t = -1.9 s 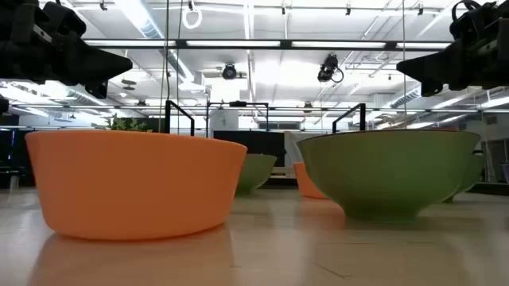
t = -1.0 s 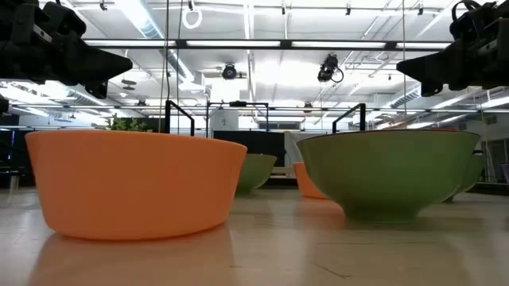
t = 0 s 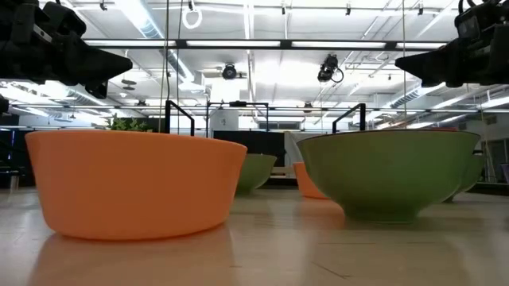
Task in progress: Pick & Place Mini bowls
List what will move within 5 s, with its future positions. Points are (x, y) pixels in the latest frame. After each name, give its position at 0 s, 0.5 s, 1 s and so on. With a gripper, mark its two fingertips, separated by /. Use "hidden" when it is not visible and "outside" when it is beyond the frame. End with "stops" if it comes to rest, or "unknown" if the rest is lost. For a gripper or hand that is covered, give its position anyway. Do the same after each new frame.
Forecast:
orange plastic bowl: (337, 181) (337, 181) (337, 181) (337, 181) (337, 181) (336, 180) (336, 180) (328, 169) (319, 157) (311, 145) (313, 151)
robot's left gripper: (131, 66)/(129, 64) (131, 66)/(129, 63) (131, 64)/(129, 60) (133, 54)/(132, 50) (139, 54)/(138, 50) (146, 51)/(145, 48) stops
robot's right gripper: (397, 62)/(396, 63) outside outside (369, 77)/(352, 89) (371, 162)/(354, 159) (360, 169)/(354, 168) (355, 167)/(355, 167) (327, 124)/(327, 124) (305, 122)/(305, 122) (311, 137)/(311, 137) (314, 144)/(314, 144)

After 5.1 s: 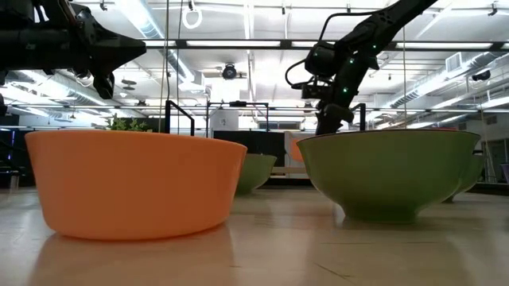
green ceramic bowl: (238, 173) (238, 173) (238, 173) (238, 173) (238, 173) (238, 173) (238, 173) (246, 157) (254, 140) (267, 111) (260, 146)
robot's left gripper: (146, 50)/(145, 46) (146, 50)/(145, 46) (146, 50)/(145, 46) (143, 28)/(142, 24) outside (213, 85)/(211, 84) (237, 142)/(232, 144) (229, 162)/(228, 164) (245, 136)/(245, 136) (271, 100)/(271, 101) (263, 143)/(263, 143)
robot's right gripper: (315, 144)/(314, 144) (317, 145)/(316, 145) (319, 143)/(319, 140) (289, 74)/(282, 79) (324, 90)/(317, 94) (324, 78)/(321, 81) (326, 90)/(324, 93) (330, 93)/(327, 96) (341, 106)/(337, 110) (345, 111)/(341, 113) (344, 111)/(340, 113)

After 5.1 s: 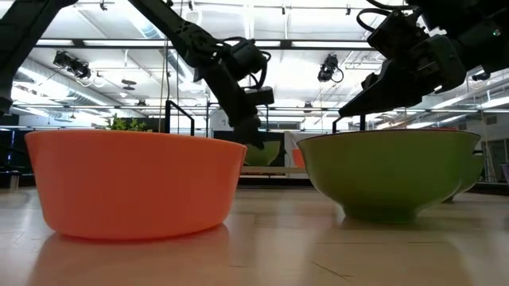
robot's left gripper: (262, 147)/(262, 147) (262, 145)/(263, 147) (263, 117)/(266, 121) (208, 57)/(202, 51) (111, 77)/(94, 67) (86, 121)/(35, 114) (92, 159)/(59, 163) (94, 148)/(92, 148) (221, 86)/(221, 86) (219, 141)/(219, 141) (215, 150)/(216, 150)
robot's right gripper: (344, 111)/(340, 113) (344, 111)/(340, 113) (345, 113)/(341, 114) (351, 122)/(346, 123) (347, 114)/(343, 117) (345, 111)/(341, 114) (346, 113)/(343, 116) (346, 124)/(342, 127) stops

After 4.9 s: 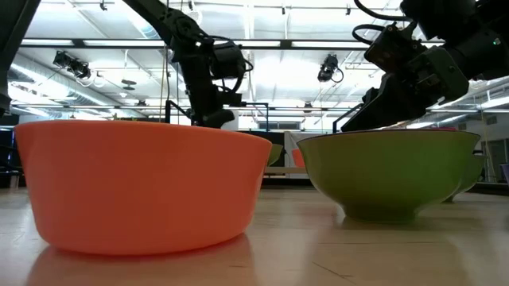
green ceramic bowl: (388, 172) (388, 172) (388, 172) (388, 172) (388, 172) (379, 165) (367, 156) (311, 97) (263, 90) (261, 130) (261, 137)
robot's left gripper: (216, 150)/(216, 150) (222, 147)/(223, 148) (227, 135)/(232, 137) (254, 98)/(256, 95) (240, 99)/(240, 98) (209, 103)/(210, 101) (208, 105)/(209, 103) stops
robot's right gripper: (347, 128)/(343, 130) (347, 128)/(343, 130) (347, 128)/(343, 130) (351, 134)/(346, 135) (366, 55)/(351, 66) outside/(437, 120) (455, 158)/(436, 158) (328, 66)/(327, 66) (260, 79)/(260, 79) (259, 125)/(259, 125) (259, 132)/(259, 132)

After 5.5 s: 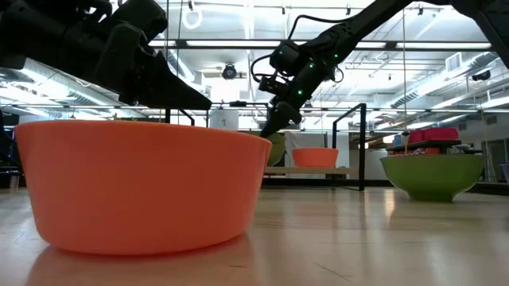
orange plastic bowl: (143, 186) (143, 186) (143, 186) (143, 186) (143, 186) (143, 186) (143, 186) (143, 186) (141, 186) (139, 186) (141, 168)
robot's right gripper: (260, 136)/(260, 136) (259, 133)/(259, 131) (263, 127)/(263, 126) (265, 137)/(265, 137) (258, 113)/(258, 113) (300, 16)/(300, 16) (339, 10)/(330, 18) (325, 14)/(274, 40) (292, 134)/(250, 134) (277, 139)/(255, 135) (279, 142)/(259, 136)

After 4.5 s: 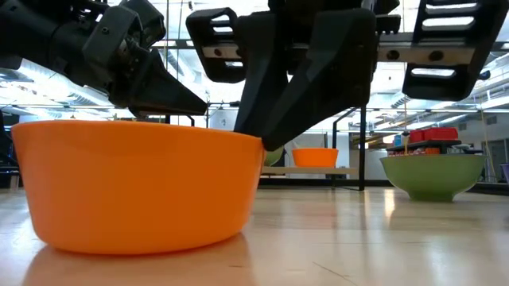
orange plastic bowl: (139, 186) (141, 168) (143, 149) (167, 171) (180, 163) (266, 85) (297, 101) (306, 126) (314, 143) (317, 151) (317, 154)
robot's right gripper: (277, 139)/(255, 135) (279, 142)/(259, 136) (270, 178)/(257, 173) (274, 171)/(259, 166) (276, 168)/(269, 166) (354, 51)/(353, 51) (297, 96)/(297, 96) (297, 119)/(297, 119) (308, 141)/(308, 141) (305, 143)/(306, 144) (299, 106)/(302, 109)

